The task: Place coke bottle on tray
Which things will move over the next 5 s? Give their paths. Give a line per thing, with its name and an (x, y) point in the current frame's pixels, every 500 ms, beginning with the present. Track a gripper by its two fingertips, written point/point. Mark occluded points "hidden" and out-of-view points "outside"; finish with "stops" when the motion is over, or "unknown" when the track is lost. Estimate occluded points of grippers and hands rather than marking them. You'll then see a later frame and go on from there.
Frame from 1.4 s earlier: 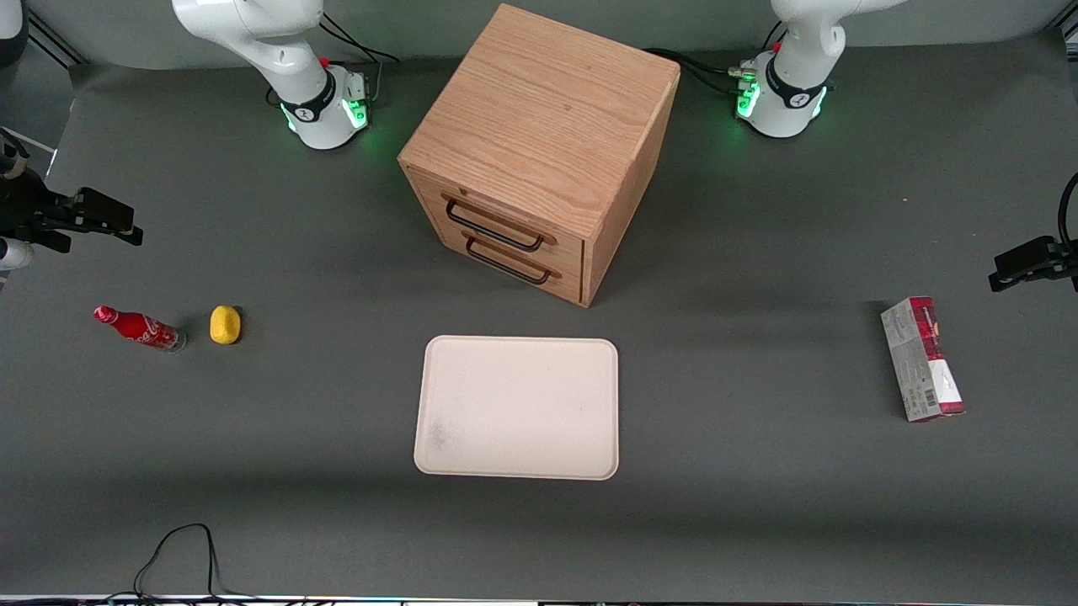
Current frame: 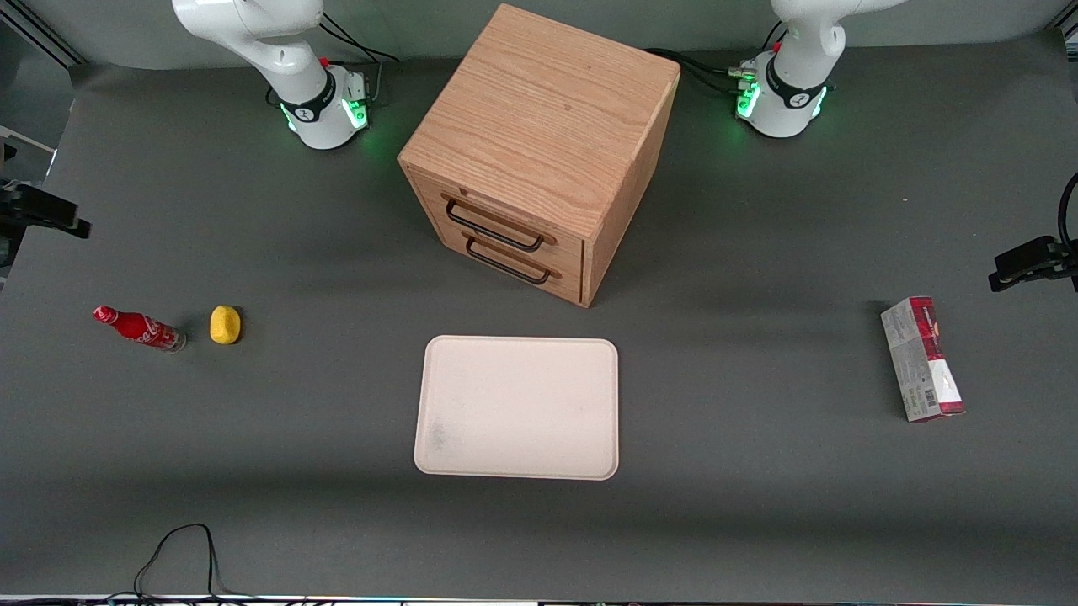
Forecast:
red coke bottle: (145, 330) (145, 330) (145, 330) (145, 330) (145, 330) (145, 330) (145, 330) (145, 330) (137, 332) (78, 314) (64, 304)
gripper: (26, 235)/(90, 233) outside outside/(1, 247) (11, 282)/(65, 277) (62, 293)/(111, 289) (90, 310)/(136, 305) (95, 319)/(142, 314) (111, 324)/(142, 320) (114, 326)/(132, 323) (39, 316)/(59, 312) outside

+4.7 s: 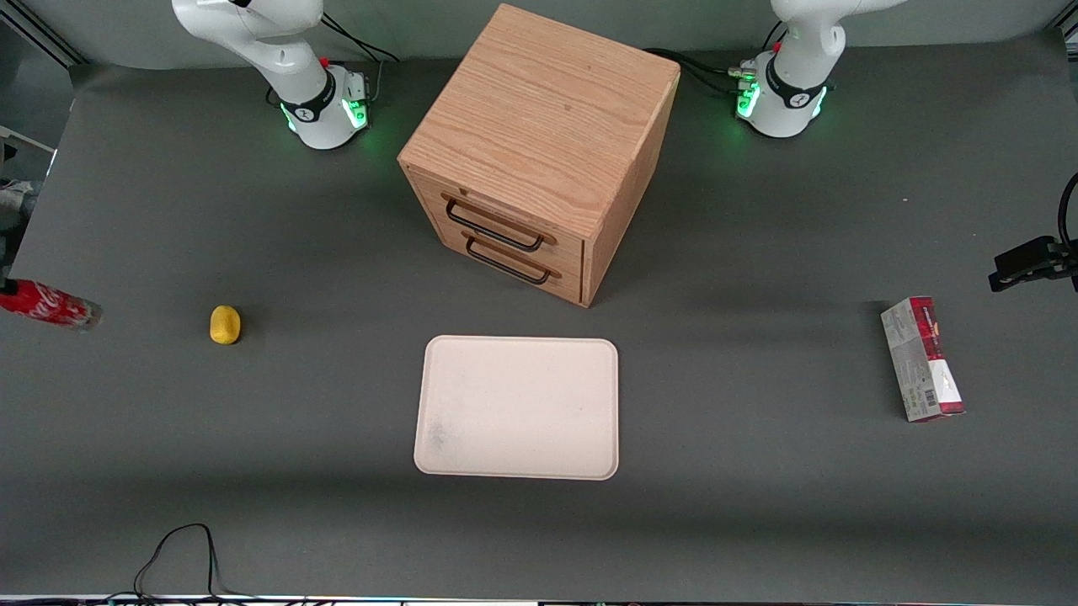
red coke bottle: (45, 303) (77, 304) (145, 310) (319, 335) (403, 364) (434, 407) (441, 417) stops
gripper: outside/(16, 290) outside (93, 303)/(119, 290) (306, 322)/(330, 311) (376, 355)/(399, 345) (415, 405)/(435, 396) (427, 417)/(445, 409) (416, 423)/(455, 407) (378, 389)/(433, 366) (263, 292)/(333, 270) (126, 234)/(196, 225)

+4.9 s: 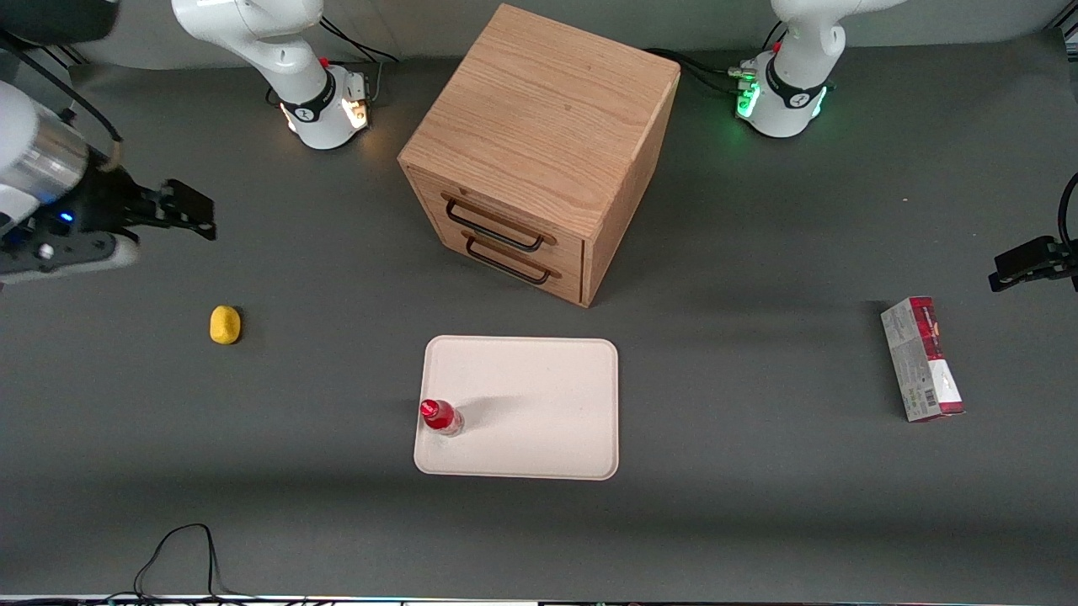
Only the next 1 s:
gripper: (139, 244)/(210, 233) (89, 224)/(157, 221) (80, 242)/(146, 240)

